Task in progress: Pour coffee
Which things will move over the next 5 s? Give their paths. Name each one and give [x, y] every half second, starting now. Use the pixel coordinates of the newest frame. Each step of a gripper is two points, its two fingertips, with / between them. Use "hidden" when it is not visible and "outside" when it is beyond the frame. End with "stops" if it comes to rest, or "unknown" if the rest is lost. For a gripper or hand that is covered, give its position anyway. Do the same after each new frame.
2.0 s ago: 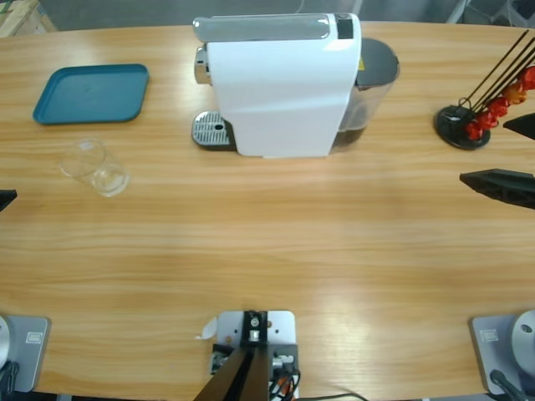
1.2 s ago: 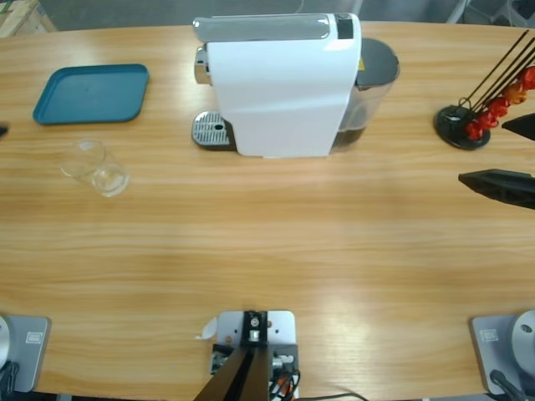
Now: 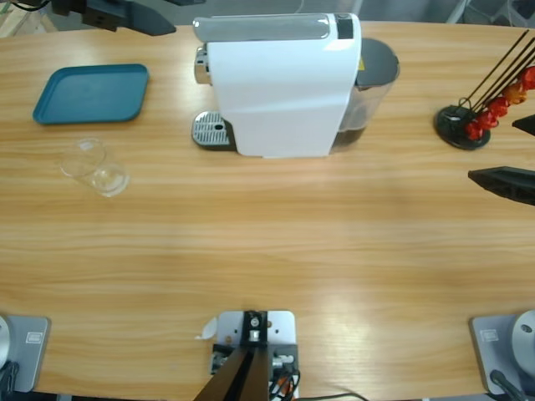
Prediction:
silver coffee machine lever: [262, 28] [262, 28] [262, 28] [280, 22] [302, 15] [324, 8] stops
robot's left gripper: [154, 18]/outside [174, 24]/[186, 13] [180, 16]/[180, 16] [179, 13]/[179, 13] outside outside/[138, 3] [51, 33]/[88, 98] stops
robot's right gripper: [500, 172]/outside [500, 172]/outside [500, 172]/outside [500, 172]/outside [500, 172]/outside [529, 136]/outside [528, 85]/outside [530, 85]/outside [533, 75]/outside outside outside

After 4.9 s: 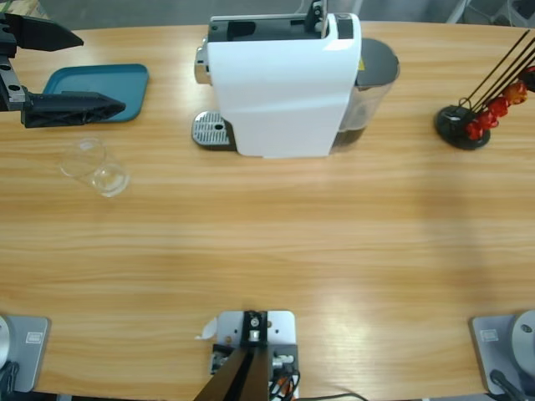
red coffee capsule: [529, 78] [530, 77] [533, 67] hidden hidden [249, 2] [223, 15] [222, 6] [231, 5] [236, 9] [237, 15]
robot's left gripper: [51, 32]/[89, 98] [53, 32]/[90, 99] [57, 35]/[93, 103] [59, 36]/[95, 105] [69, 47]/[103, 118] [52, 59]/[88, 129] [43, 71]/[79, 142] [46, 81]/[81, 151] [47, 84]/[81, 153] stops
robot's right gripper: outside outside outside outside outside outside [239, 6]/outside outside outside [246, 1]/outside [250, 15]/[255, 0]

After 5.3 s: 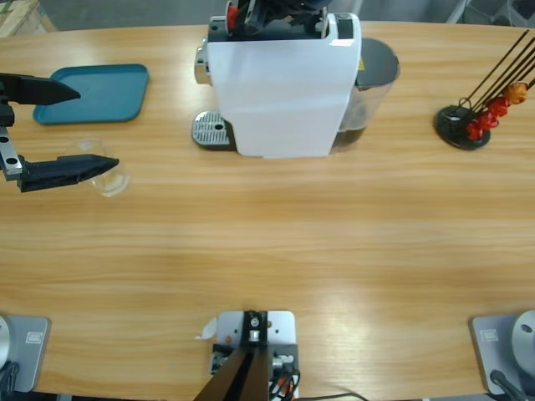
silver coffee machine lever: [324, 8] [324, 8] [324, 8] [324, 8] [324, 8] [323, 8] [322, 8] [318, 8] [311, 8] [300, 9] [276, 11]
robot's left gripper: [49, 88]/[82, 157] [50, 91]/[83, 159] [47, 79]/[84, 145] [39, 79]/[79, 136] [32, 94]/[70, 154] [28, 93]/[66, 154] [32, 93]/[70, 153] [34, 98]/[71, 158] [38, 108]/[74, 168] stops
robot's right gripper: [247, 17]/[251, 2] [245, 32]/[253, 1] outside [331, 21]/[331, 21] outside outside outside outside outside outside outside

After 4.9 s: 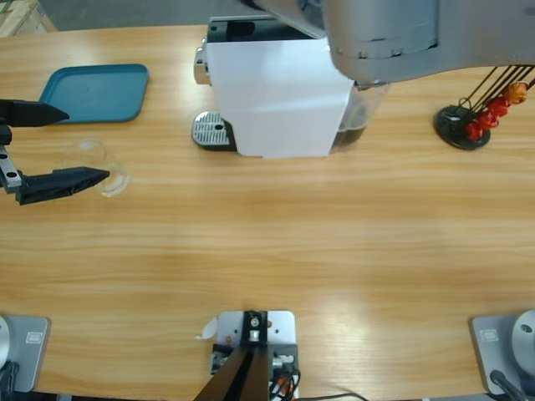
silver coffee machine lever: [280, 10] [257, 17] [259, 21] [261, 26] stops
robot's left gripper: [40, 111]/[76, 171] [41, 111]/[77, 171] [41, 111]/[77, 170] [41, 111]/[77, 170] [41, 106]/[78, 165] [32, 98]/[71, 155] [3, 128]/[40, 182] outside/[21, 185] [6, 148]/[48, 186] [8, 153]/[46, 186] [0, 137]/[44, 166]
robot's right gripper: outside outside [216, 9]/[216, 9] [216, 22]/[216, 22] [182, 18]/[254, 26] outside [424, 128]/[486, 68] [466, 181]/[520, 119] [441, 147]/[500, 96] [425, 133]/[483, 91] [411, 139]/[466, 97]

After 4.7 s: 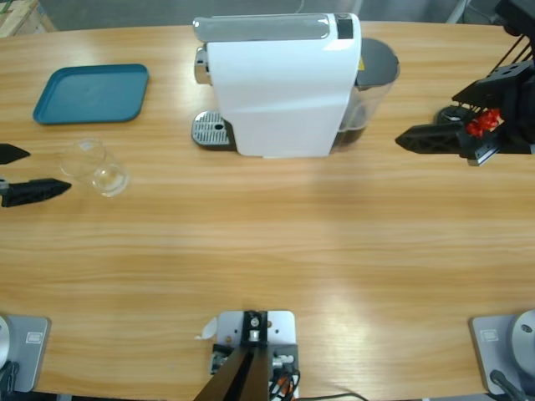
clear drinking glass: [94, 168] [94, 168] [94, 168] [94, 168] [99, 163] [104, 157] [104, 157] [103, 157] [106, 153] [128, 139] [150, 124]
robot's left gripper: [9, 152]/[47, 185] [20, 142]/[58, 170] [39, 152]/[71, 177] [51, 153]/[78, 172] [62, 154]/[91, 176] [56, 146]/[91, 172] [67, 139]/[103, 162] [76, 140]/[94, 152] [79, 141]/[93, 153] [90, 116]/[100, 133] [122, 78]/[130, 96]
robot's right gripper: [416, 134]/[473, 93] [413, 138]/[468, 96] [404, 115]/[460, 79] [388, 114]/[441, 80] [386, 110]/[439, 78] [387, 120]/[439, 87] [380, 121]/[431, 88] [375, 125]/[425, 93] [375, 125]/[425, 92] [375, 125]/[425, 92] [381, 121]/[430, 89]

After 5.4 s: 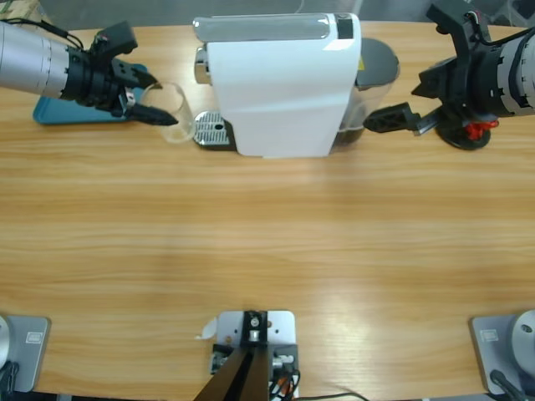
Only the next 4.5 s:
clear drinking glass: [167, 112] [180, 105] [190, 104] [200, 106] [200, 111] [200, 113] [200, 113] [196, 104] stops
robot's left gripper: [150, 89]/[157, 108] [163, 84]/[169, 102] [174, 80]/[179, 98] [187, 77]/[192, 96] [187, 83]/[193, 102] [187, 85]/[193, 105] [183, 74]/[196, 117] [151, 48]/[170, 89] [112, 53]/[133, 96] [103, 25]/[119, 64]
robot's right gripper: [378, 118]/[427, 88] [371, 121]/[419, 92] [369, 121]/[417, 92] [370, 122]/[417, 93] [368, 120]/[414, 91] [367, 120]/[414, 91] [367, 120]/[414, 92] [366, 124]/[412, 95] [374, 91]/[423, 62] [376, 91]/[425, 62]

